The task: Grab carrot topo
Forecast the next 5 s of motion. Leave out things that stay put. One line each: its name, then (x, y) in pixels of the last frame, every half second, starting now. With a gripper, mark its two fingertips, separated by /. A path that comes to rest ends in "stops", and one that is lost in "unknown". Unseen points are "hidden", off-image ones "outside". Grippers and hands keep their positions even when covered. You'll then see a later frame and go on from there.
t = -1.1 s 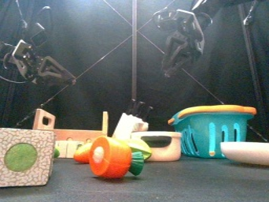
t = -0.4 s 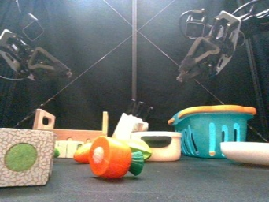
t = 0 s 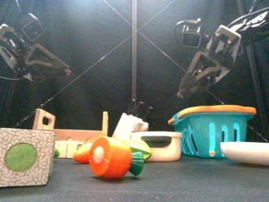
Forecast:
teal basket with orange handles: (212, 131) (212, 131) (212, 131) (210, 131) (198, 131) (206, 132) stops
cream toy pot with dark handle: (156, 146) (156, 146) (156, 146) (156, 146) (165, 146) stops
left gripper: (69, 72)/(67, 74) (70, 78)/(69, 80) (71, 86)/(69, 89) (71, 86)/(69, 89) (71, 86)/(69, 89) (71, 86)/(69, 89) (72, 93)/(70, 95) (73, 99)/(70, 102) (78, 104)/(74, 106) (82, 102)/(79, 104) (83, 102)/(79, 104)
right gripper: (180, 97)/(178, 95) (173, 113)/(170, 111) (173, 127)/(171, 125) (175, 135)/(172, 133) (179, 144)/(178, 141) (175, 134)/(173, 132) (169, 117)/(166, 115) (163, 100)/(160, 97) (150, 104)/(147, 102) (129, 132)/(129, 131) (122, 150)/(123, 145)

